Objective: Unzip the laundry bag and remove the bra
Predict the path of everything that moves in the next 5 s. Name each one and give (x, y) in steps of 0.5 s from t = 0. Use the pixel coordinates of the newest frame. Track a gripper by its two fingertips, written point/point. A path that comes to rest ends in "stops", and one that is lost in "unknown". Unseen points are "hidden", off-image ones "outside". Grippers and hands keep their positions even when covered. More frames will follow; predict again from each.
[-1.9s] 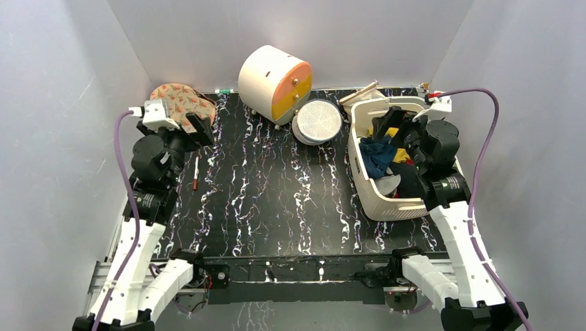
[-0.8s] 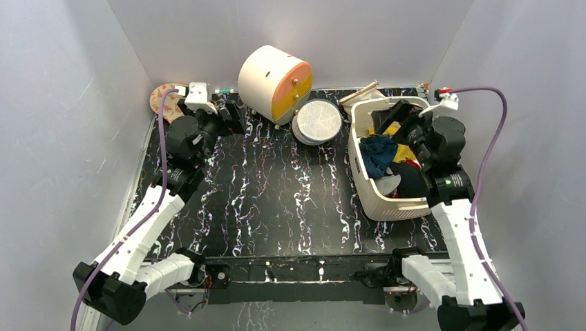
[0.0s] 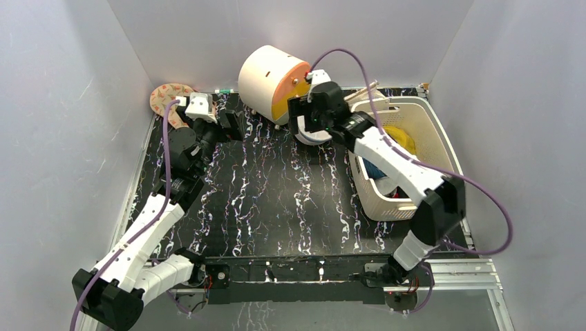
white mesh laundry bag: (317, 123) (317, 123) (318, 123) (303, 149) (299, 166) (302, 171) stops
robot's left gripper: (210, 108)/(240, 111) (206, 109)/(237, 112) (208, 110)/(238, 113) (211, 110)/(240, 113) (222, 113)/(250, 117) (260, 133)/(279, 150) (287, 147)/(296, 166) (299, 152)/(306, 171) (305, 164)/(308, 171) (306, 164)/(306, 164) (305, 163)/(305, 163)
robot's right gripper: (290, 123)/(314, 117) (300, 133)/(315, 126) (303, 135)/(310, 131) (303, 157)/(303, 157) (315, 180)/(318, 178) (324, 174)/(336, 169) (321, 173)/(335, 166) (319, 172)/(335, 165) (316, 173)/(332, 167) (319, 167)/(327, 164) (316, 167)/(319, 165)

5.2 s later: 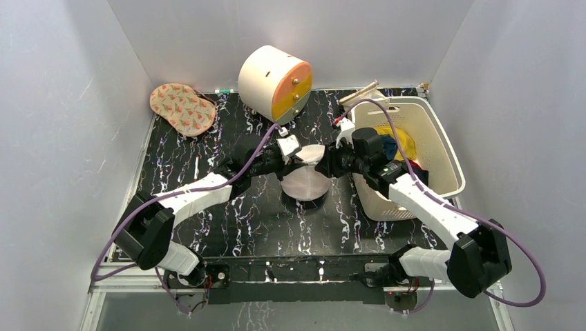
white mesh laundry bag: (307, 173) (307, 172) (308, 172) (307, 173) (303, 174) (299, 177) (297, 178) (297, 179) (297, 180) (301, 181) (301, 184)
robot's left gripper: (305, 163)/(305, 163) (305, 163)/(305, 163) (305, 163)/(305, 163) (304, 162)/(304, 162) (298, 158)/(299, 161) (302, 156)/(309, 173) (305, 162)/(309, 171) (308, 167)/(308, 168) (306, 165)/(306, 165) (303, 164)/(303, 164) (299, 157)/(307, 175)
robot's right gripper: (316, 167)/(319, 165) (314, 165)/(317, 164) (314, 160)/(315, 160) (321, 159)/(321, 159) (327, 159)/(327, 159) (313, 166)/(313, 166) (310, 169)/(310, 169) (312, 169)/(312, 169) (317, 165)/(317, 165) (325, 161)/(325, 161) (319, 168)/(319, 168)

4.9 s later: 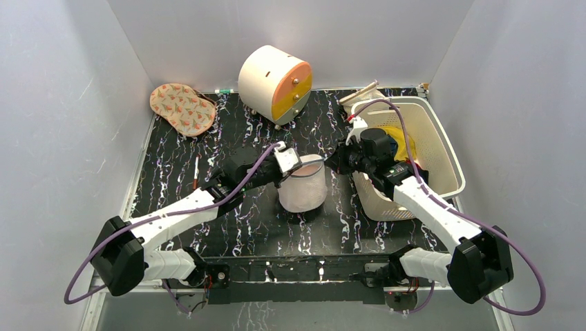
white mesh laundry bag: (302, 183) (300, 187) (304, 186) (312, 183) (302, 181) (298, 170) stops
robot's left gripper: (302, 163)/(302, 164) (304, 159)/(315, 186) (314, 163)/(322, 177) (311, 165)/(311, 165) (304, 170)/(304, 170) (292, 157)/(295, 161) (294, 154)/(306, 177) (296, 157)/(303, 170) (303, 171)/(303, 171) (301, 166)/(301, 166) (299, 165)/(303, 175)
robot's right gripper: (325, 162)/(325, 162) (315, 170)/(315, 170) (316, 165)/(316, 165) (320, 163)/(320, 163) (322, 163)/(322, 163) (315, 159)/(315, 159) (311, 159)/(311, 159) (305, 166)/(305, 166) (306, 167)/(306, 167) (324, 157)/(324, 157) (316, 163)/(316, 163)

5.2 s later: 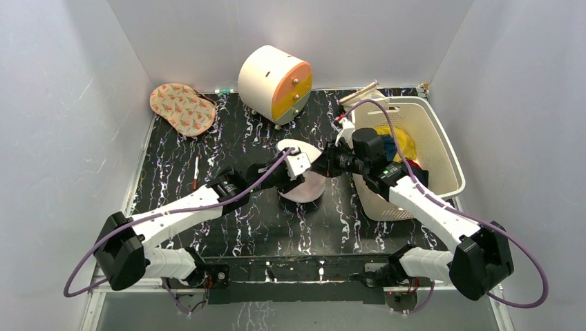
robot's left gripper: (300, 164)/(305, 176) (305, 173)/(305, 174) (303, 170)/(303, 170) (302, 168)/(304, 172) (307, 175)/(309, 180) (306, 176)/(306, 176) (302, 170)/(302, 170) (301, 168)/(303, 172) (306, 174)/(309, 182) (308, 176)/(308, 176) (299, 166)/(299, 166)
robot's right gripper: (308, 167)/(308, 167) (305, 169)/(305, 169) (312, 164)/(312, 164) (319, 162)/(319, 162) (306, 170)/(306, 170) (305, 171)/(305, 171) (319, 163)/(319, 163) (321, 163)/(321, 163) (309, 169)/(309, 169) (308, 172)/(308, 172) (325, 160)/(325, 160)

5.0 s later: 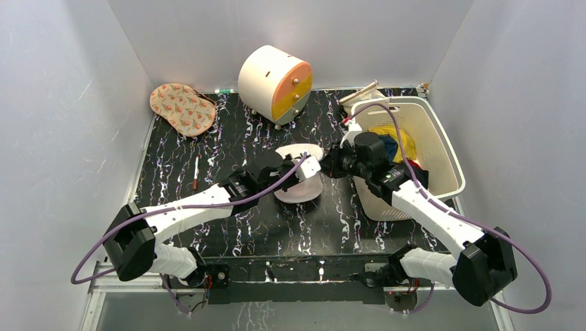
white mesh laundry bag: (299, 174) (306, 170) (304, 172) (304, 176) (302, 176) (301, 176) (301, 176) (305, 178) (308, 184) stops
robot's left gripper: (302, 168)/(302, 168) (293, 161)/(293, 161) (295, 165)/(295, 165) (292, 152)/(303, 176) (247, 122)/(274, 137) (198, 120)/(232, 121) (182, 122)/(216, 118) (182, 123)/(215, 118) (200, 121)/(231, 120) (241, 122)/(269, 128) (287, 152)/(306, 164)
robot's right gripper: (316, 166)/(316, 166) (325, 163)/(325, 163) (319, 168)/(319, 168) (324, 173)/(324, 173) (316, 159)/(326, 155) (275, 157)/(296, 148) (268, 167)/(285, 155) (275, 158)/(276, 157) (282, 151)/(282, 151) (320, 157)/(320, 157) (326, 156)/(326, 156)

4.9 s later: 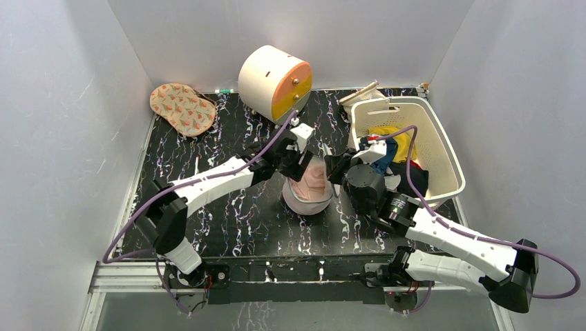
white mesh laundry bag: (309, 183) (303, 180) (296, 179) (301, 185) (298, 186) (295, 183) (294, 182) (296, 182) stops
pink bra: (309, 184) (302, 181) (288, 180) (285, 179) (282, 178) (279, 178) (279, 177) (279, 177) (277, 181) (284, 173) (291, 165)
robot's left gripper: (289, 160)/(303, 170) (286, 158)/(286, 158) (274, 151)/(274, 151) (272, 149)/(272, 149) (267, 155)/(268, 156) (263, 156)/(263, 156) (266, 157)/(266, 157) (266, 157)/(266, 157) (264, 157)/(264, 157) stops
robot's right gripper: (327, 157)/(327, 157) (326, 159)/(326, 159) (334, 174)/(336, 174) (329, 182)/(352, 182) (288, 181)/(302, 178) (277, 175)/(287, 174) (276, 162)/(285, 162) (278, 164)/(278, 164) (277, 154)/(277, 154) (284, 138)/(284, 138) (305, 104)/(305, 104)

